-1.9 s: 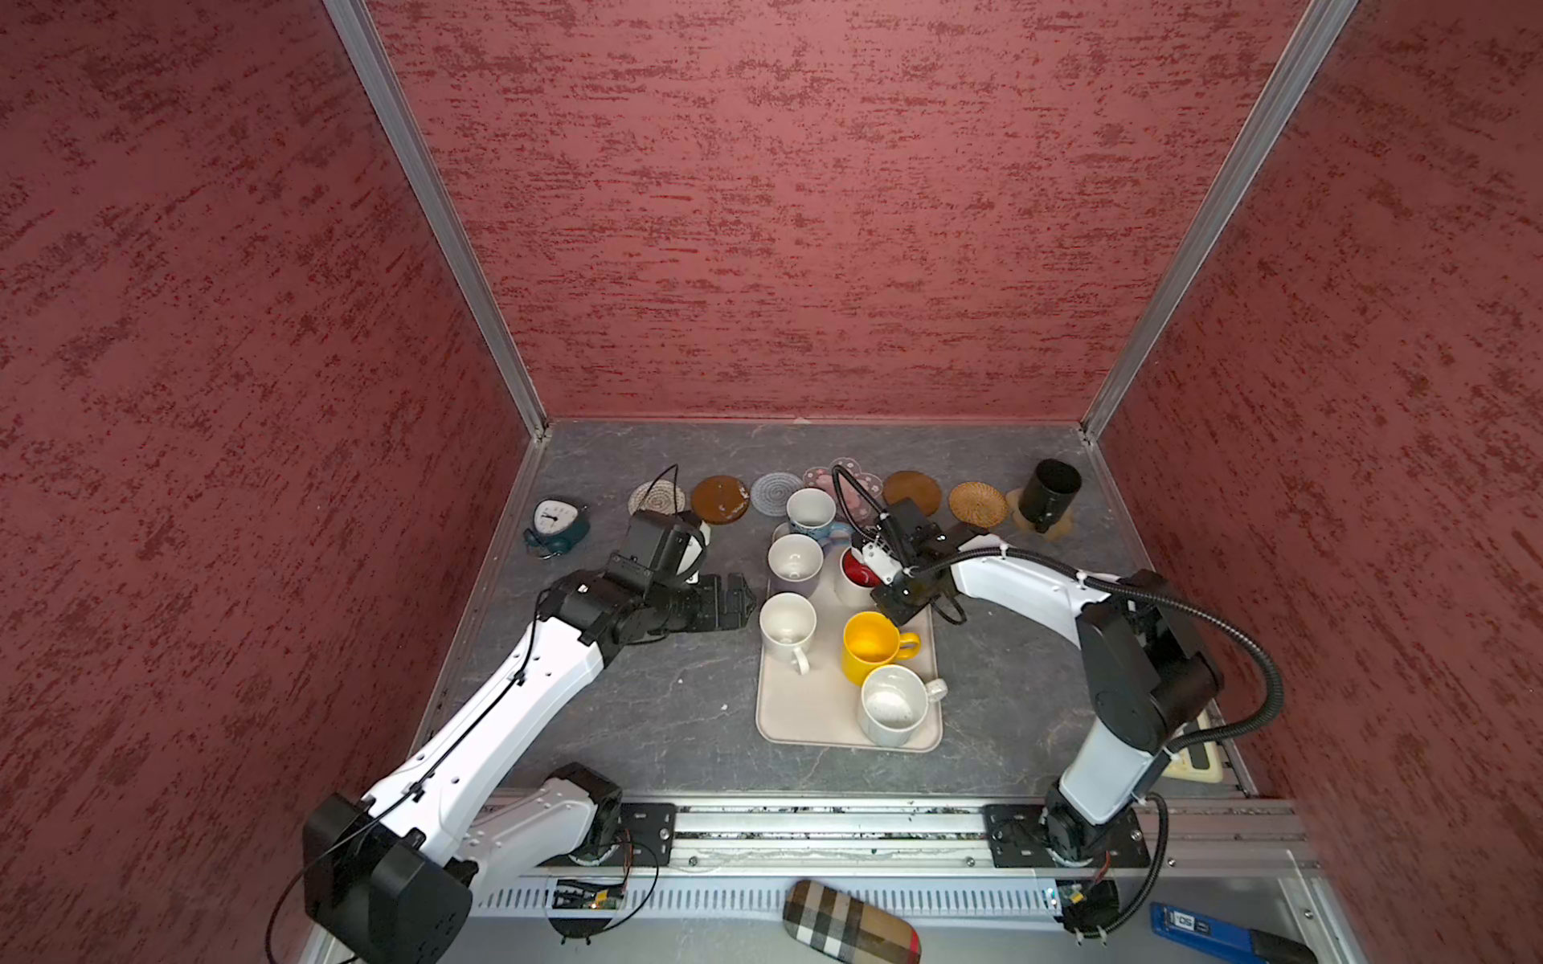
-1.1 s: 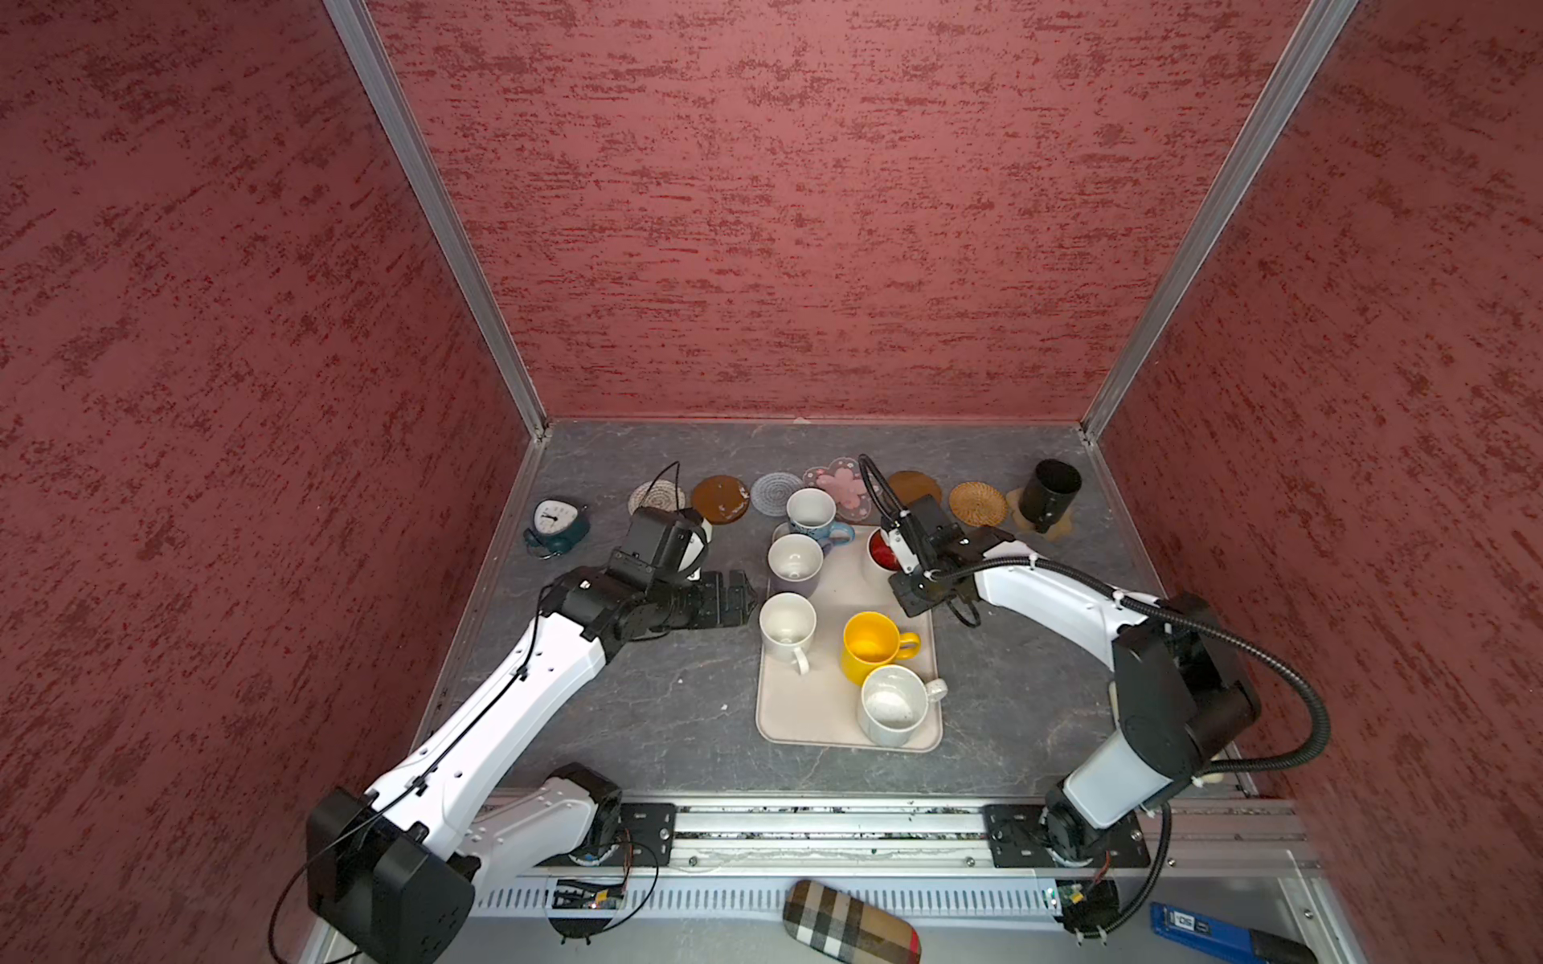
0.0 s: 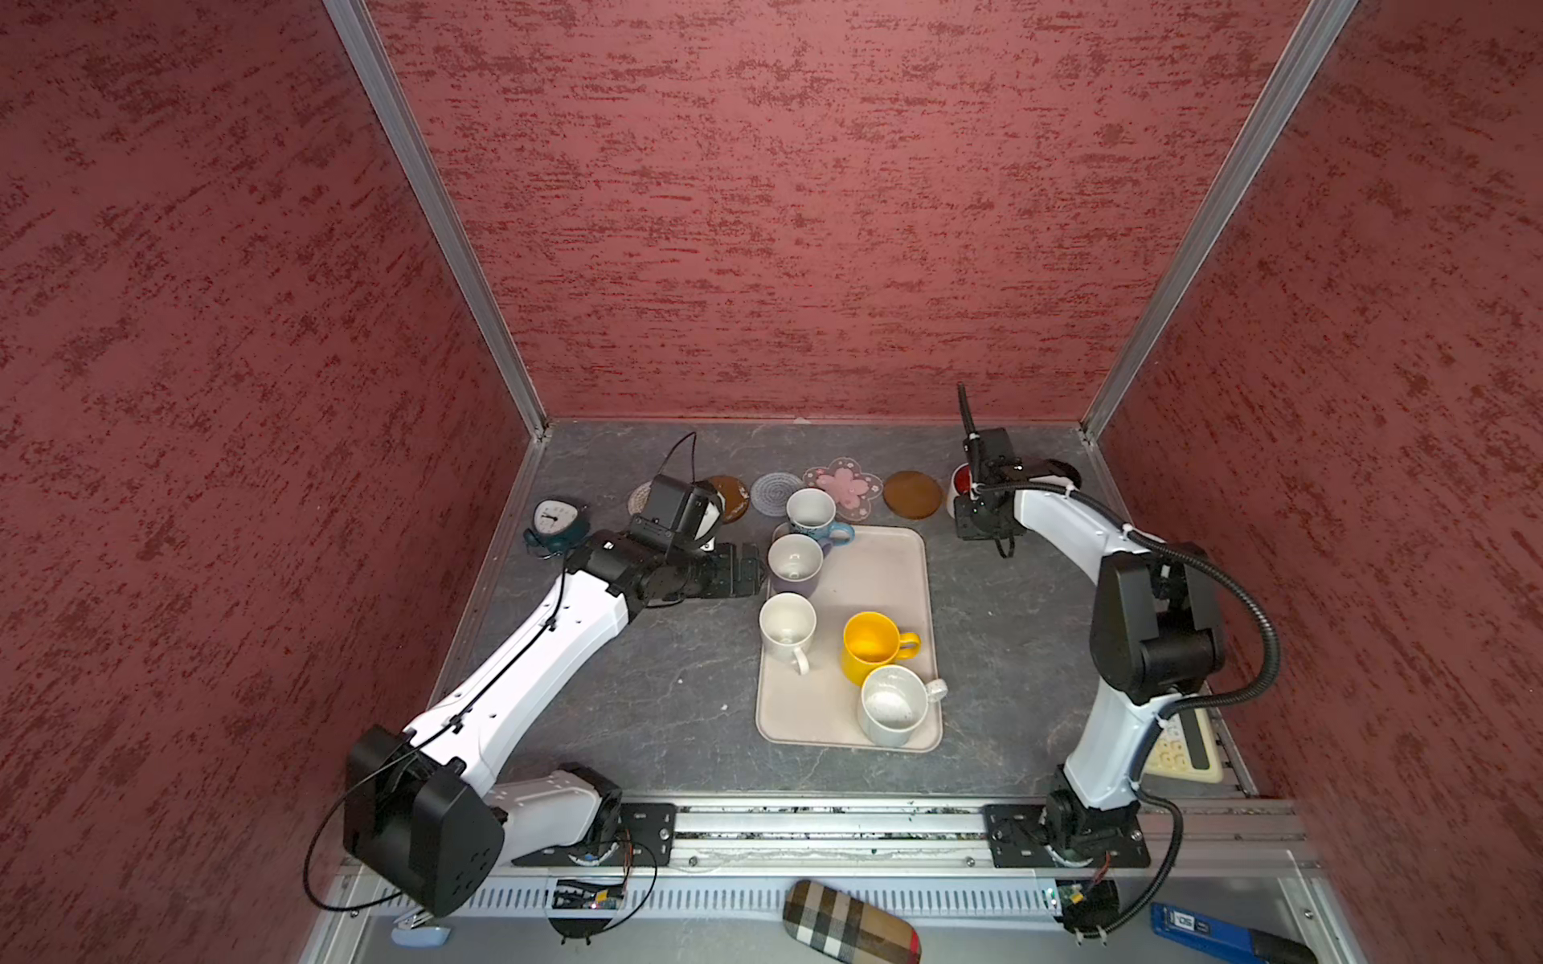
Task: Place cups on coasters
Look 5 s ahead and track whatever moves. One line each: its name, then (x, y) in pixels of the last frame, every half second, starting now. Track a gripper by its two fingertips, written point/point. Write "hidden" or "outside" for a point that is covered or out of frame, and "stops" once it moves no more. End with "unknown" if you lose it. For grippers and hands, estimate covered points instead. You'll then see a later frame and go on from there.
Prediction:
robot's right gripper: (978, 527)/(987, 527) (987, 517)/(995, 518) (984, 521)/(993, 522) (986, 520)/(995, 520) (975, 520)/(999, 522) (977, 508)/(1020, 513) (960, 563)/(992, 564) (923, 633)/(962, 629) (904, 660)/(945, 655) (901, 660)/(944, 651) (890, 656)/(937, 644)

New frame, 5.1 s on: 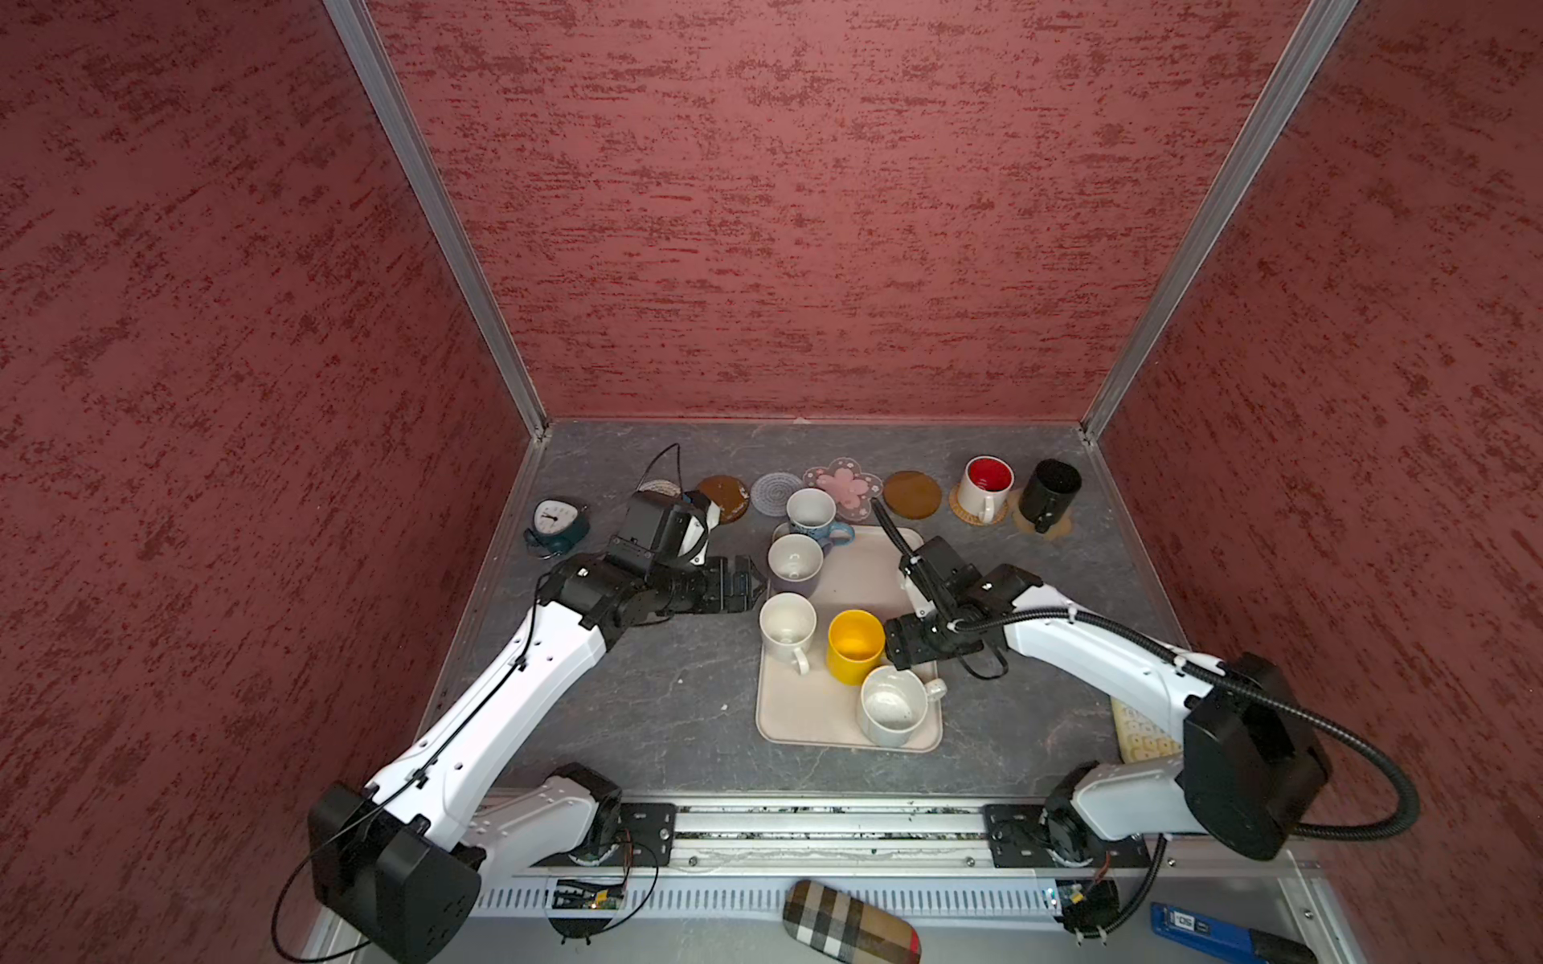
yellow mug: (858, 643) (850, 643) (844, 643) (847, 643) (850, 640) (855, 630) (864, 614) (870, 610) stops
robot's left gripper: (708, 588)/(765, 585) (754, 624)/(777, 628) (809, 679)/(810, 680) (831, 663)/(831, 664) (827, 653)/(828, 653) (831, 639)/(832, 639) (836, 610)/(837, 610) (841, 594)/(842, 594) (815, 571)/(831, 574) (733, 568)/(792, 572) (709, 582)/(770, 584)
robot's right gripper: (887, 656)/(936, 643) (878, 652)/(927, 640) (871, 650)/(919, 637) (875, 652)/(922, 642) (877, 649)/(924, 640) (880, 645)/(921, 637) (883, 644)/(920, 636) (887, 640)/(917, 634) (882, 636)/(907, 630) (884, 629)/(892, 626) (886, 628)/(894, 626)

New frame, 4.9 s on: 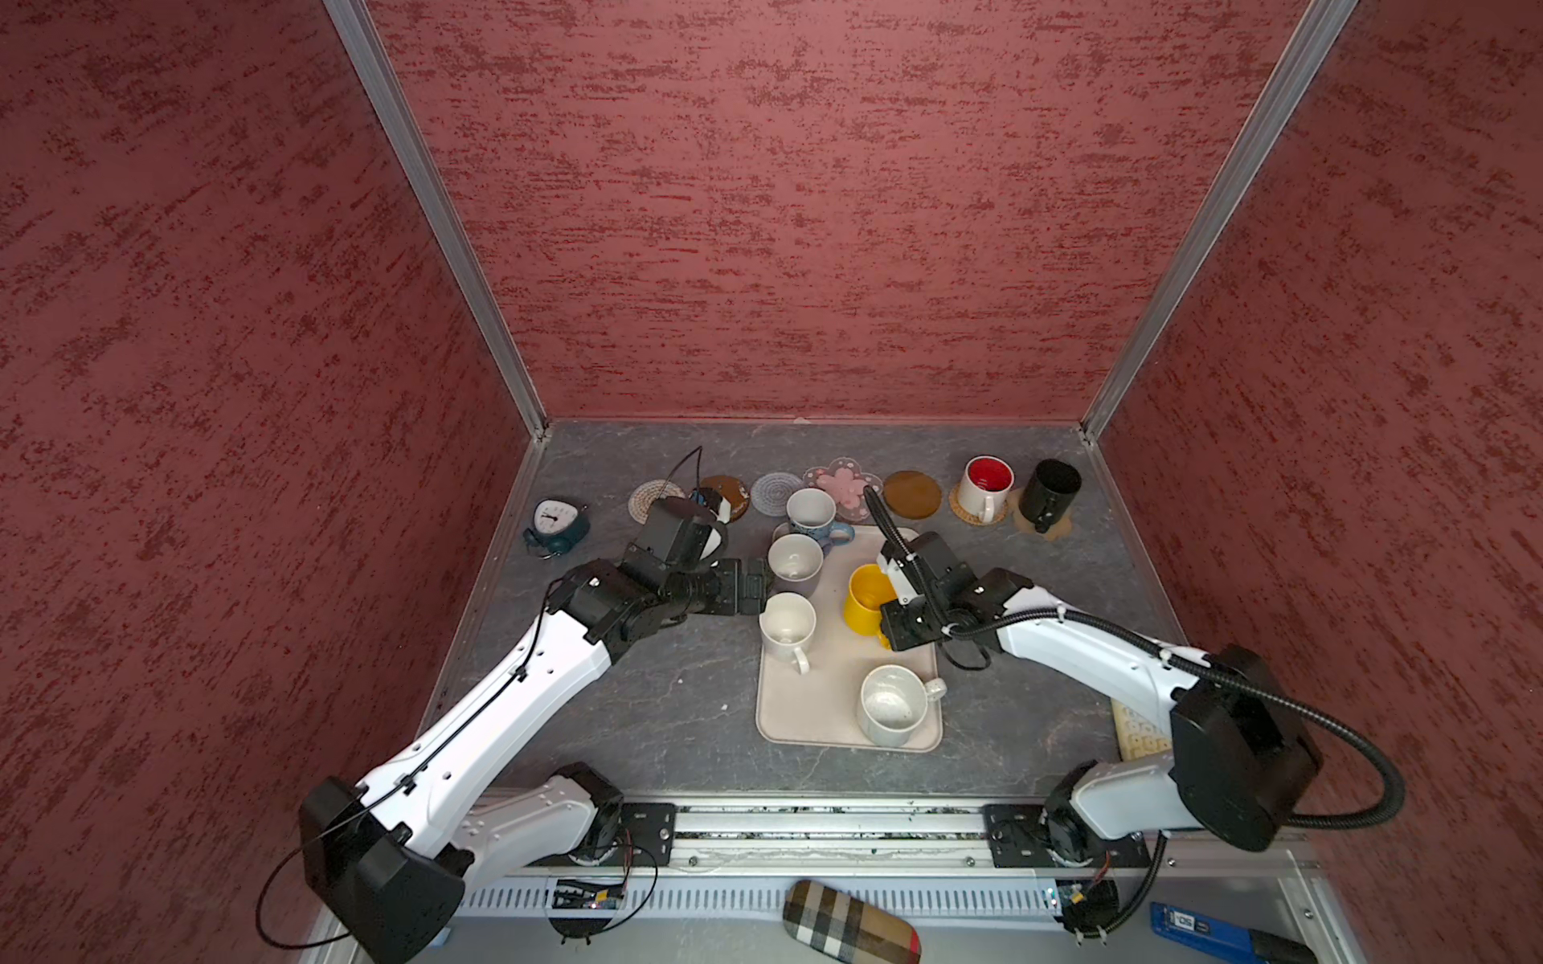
yellow mug: (870, 602) (880, 586) (902, 527) (921, 477) stops
robot's left gripper: (711, 578)/(772, 580) (706, 588)/(767, 590) (710, 591)/(770, 593) (722, 583)/(781, 586) (728, 574)/(785, 576) (729, 575)/(787, 577) (729, 574)/(787, 577) (772, 606)/(804, 617) (809, 711)/(810, 712) (847, 742)/(847, 742) (870, 740)/(871, 740)
robot's right gripper: (884, 628)/(892, 626) (894, 612)/(903, 610) (914, 544)/(924, 543) (931, 491)/(939, 492) (920, 488)/(928, 488) (924, 487)/(933, 487) (919, 484)/(944, 484) (924, 470)/(967, 471) (940, 551)/(980, 556) (934, 570)/(974, 577) (932, 571)/(972, 578)

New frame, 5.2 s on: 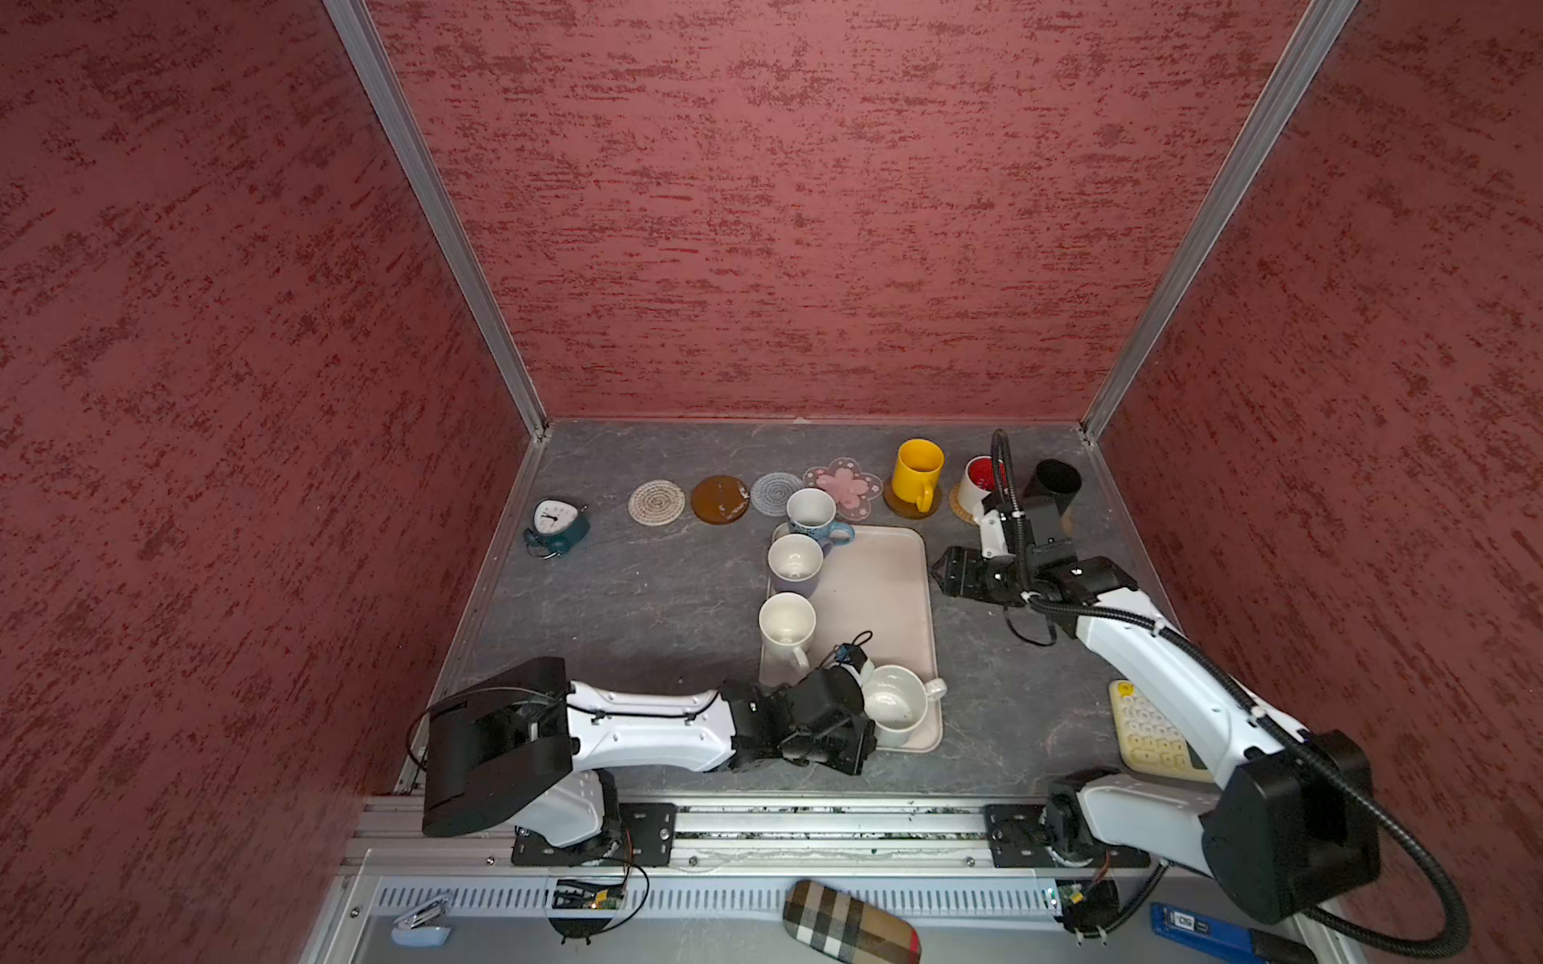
large white mug: (897, 704) (902, 689) (908, 665) (914, 646) (919, 634) stops
robot's left gripper: (874, 747)/(875, 747) (880, 736)/(880, 736) (880, 709)/(881, 709) (895, 673)/(895, 673) (882, 651)/(890, 651) (846, 598)/(889, 605) (764, 575)/(808, 574) (744, 581)/(787, 577) (736, 580)/(777, 576) (735, 584)/(775, 580) (724, 582)/(764, 576)
robot's right gripper: (932, 571)/(972, 578) (932, 572)/(972, 578) (934, 575)/(973, 581) (938, 574)/(977, 581) (948, 592)/(982, 600) (961, 618)/(985, 627) (941, 649)/(961, 655) (956, 622)/(982, 631) (920, 649)/(946, 652) (907, 672)/(933, 672) (907, 676)/(922, 675)

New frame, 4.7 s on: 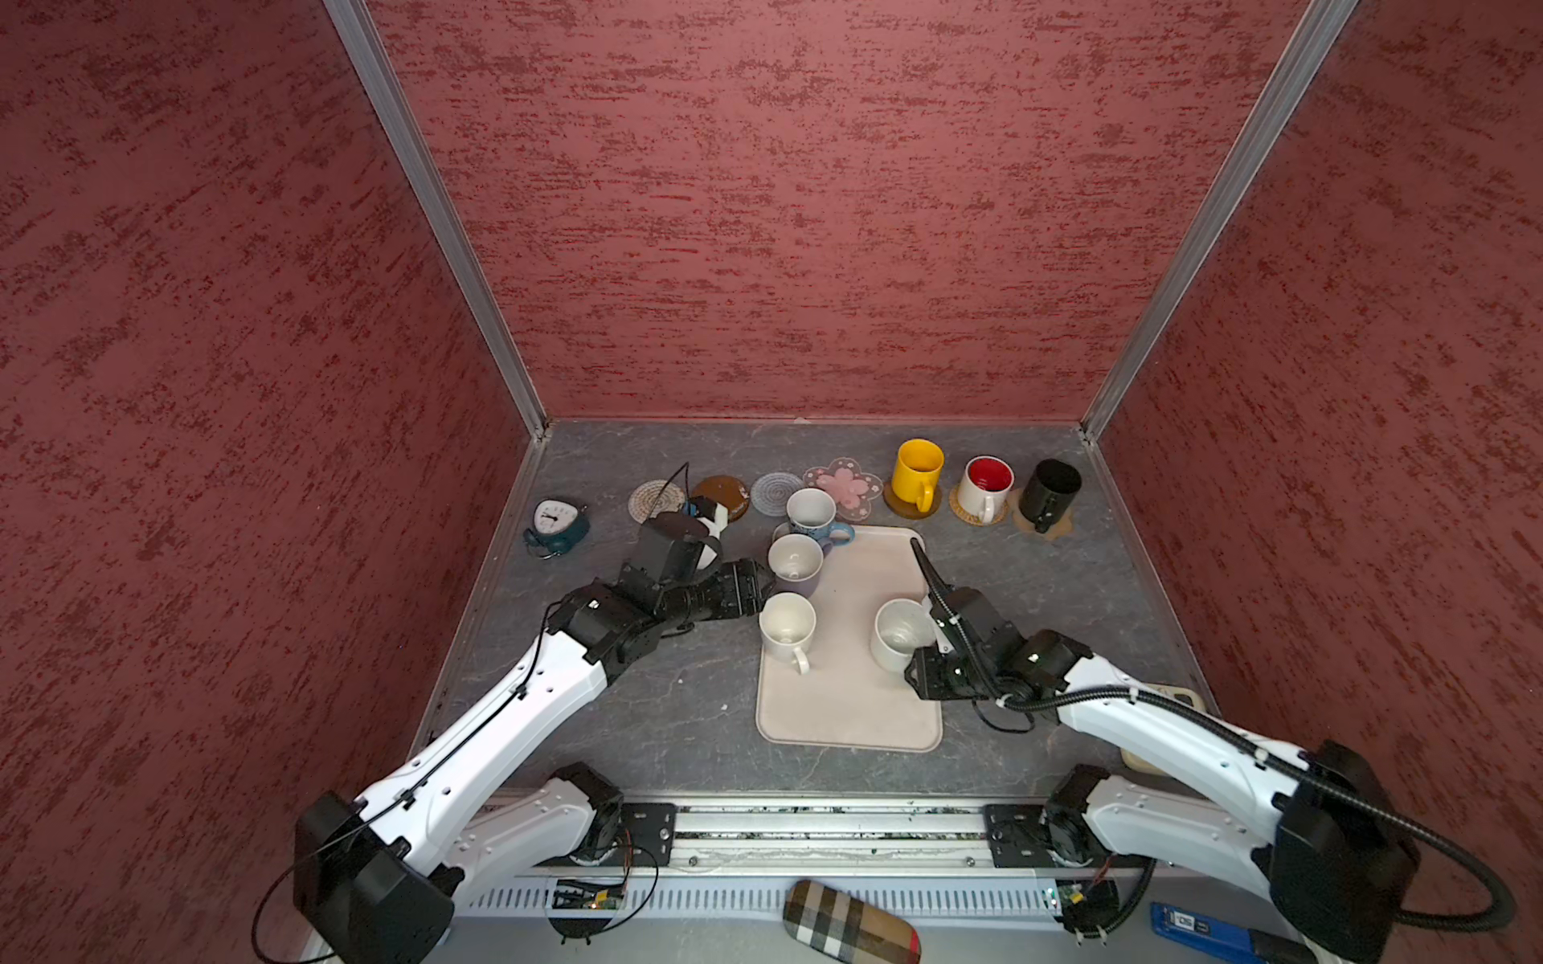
large white mug: (904, 636) (909, 629) (902, 610) (883, 520) (869, 463) (856, 454) (844, 461) stops
robot's left gripper: (734, 583)/(774, 579) (719, 584)/(759, 578) (712, 587)/(753, 580) (697, 561)/(755, 553) (692, 542)/(749, 530) (689, 539)/(745, 526) (688, 538)/(744, 525) (688, 535)/(744, 522) (691, 557)/(742, 547) (710, 566)/(741, 558) (750, 515)/(775, 507)
robot's right gripper: (906, 676)/(929, 676) (912, 673)/(923, 672) (910, 641)/(921, 639) (886, 531)/(897, 530) (882, 474)/(892, 473) (866, 461)/(875, 460) (855, 471)/(864, 469) (855, 478)/(864, 476) (847, 465)/(873, 459) (849, 453)/(872, 444) (852, 506)/(871, 493)

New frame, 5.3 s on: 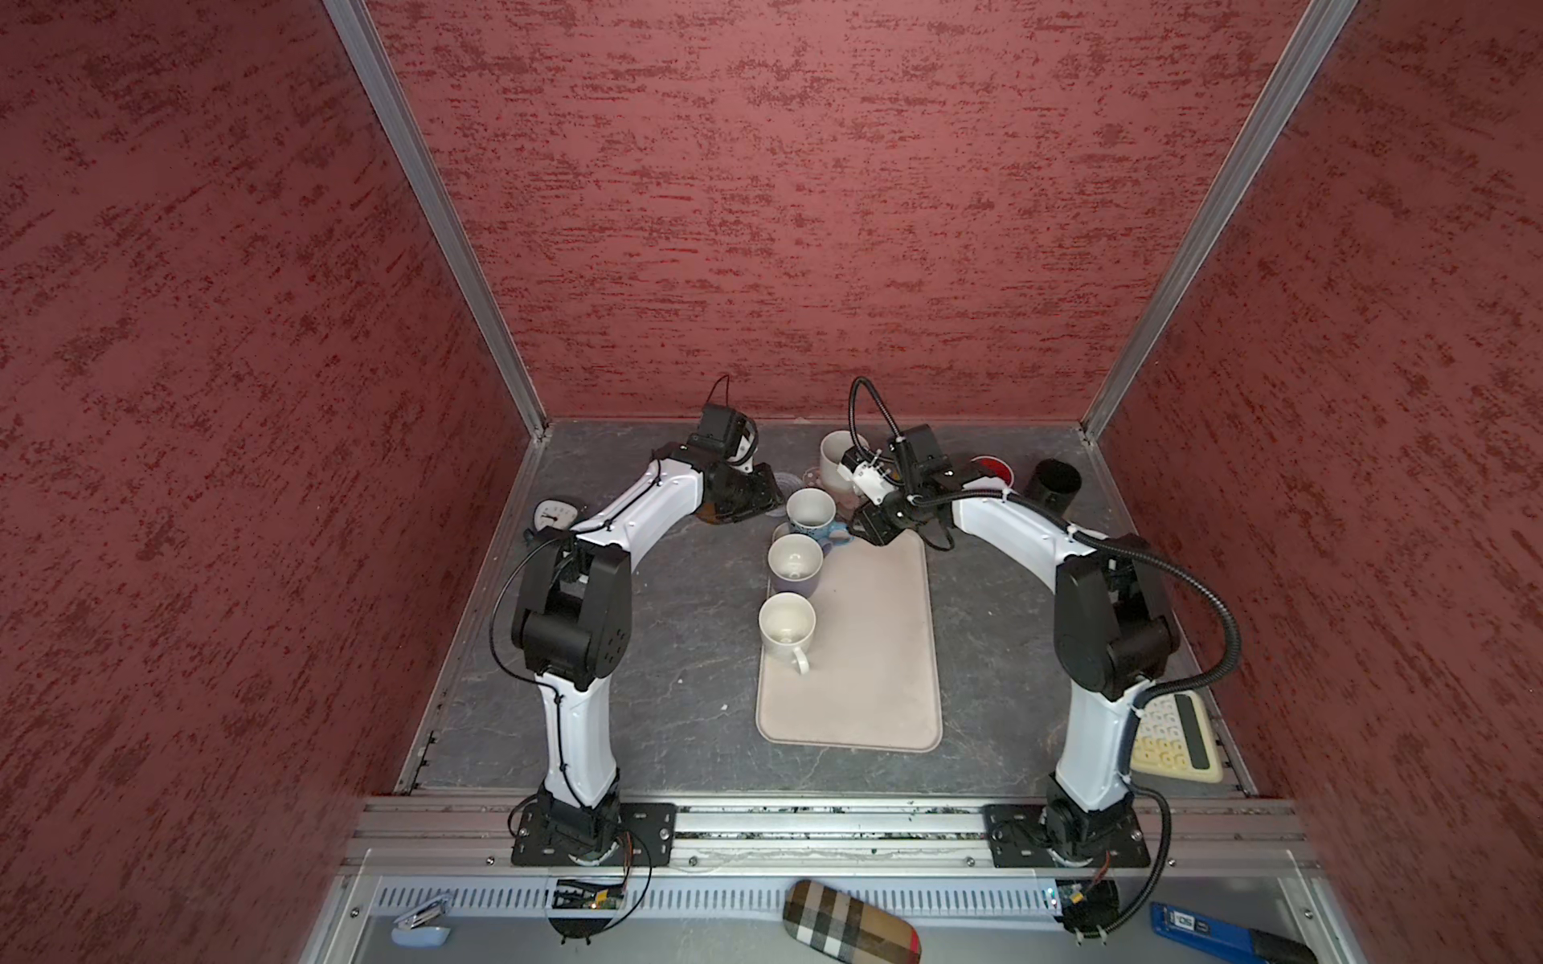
light blue mug: (815, 516) (815, 516) (815, 516) (817, 511) (817, 509) (800, 491) (783, 474) (775, 468) stops
robot's left gripper: (766, 507)/(784, 501) (778, 498)/(795, 492) (790, 493)/(807, 487) (777, 491)/(814, 477) (728, 444)/(774, 424) (705, 462)/(754, 441) (691, 488)/(741, 468) (680, 528)/(733, 509) (679, 536)/(732, 518) stops
robot's right gripper: (852, 528)/(866, 517) (846, 533)/(859, 520) (837, 541)/(845, 532) (837, 540)/(842, 535) (841, 533)/(846, 528) (834, 488)/(840, 483) (801, 476)/(807, 471) (802, 489)/(808, 485) (800, 489)/(806, 485) (792, 487)/(804, 480) (783, 487)/(810, 472)

